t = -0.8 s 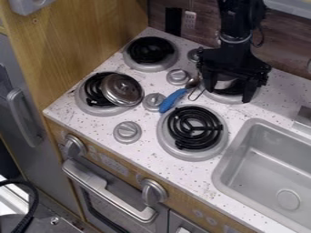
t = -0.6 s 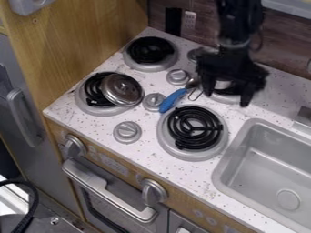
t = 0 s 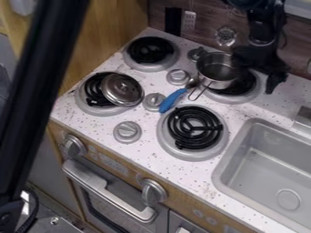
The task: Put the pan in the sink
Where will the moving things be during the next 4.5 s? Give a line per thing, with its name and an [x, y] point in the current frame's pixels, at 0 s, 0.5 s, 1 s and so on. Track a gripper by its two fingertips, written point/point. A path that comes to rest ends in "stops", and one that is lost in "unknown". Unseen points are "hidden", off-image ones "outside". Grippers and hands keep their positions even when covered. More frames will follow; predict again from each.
small steel pan: [219, 72] [219, 72] [219, 72] [214, 74] [210, 76] [218, 82] [236, 90] [267, 152] [274, 171] [277, 176]
black robot gripper: [237, 78]/[269, 93] [240, 64]/[268, 78] [218, 74]/[241, 89] [221, 77]/[236, 88] [223, 81]/[232, 87] [229, 81]/[234, 84] [236, 78]/[241, 81] [221, 99]/[227, 102] [217, 102]/[224, 105] [212, 97]/[229, 106]

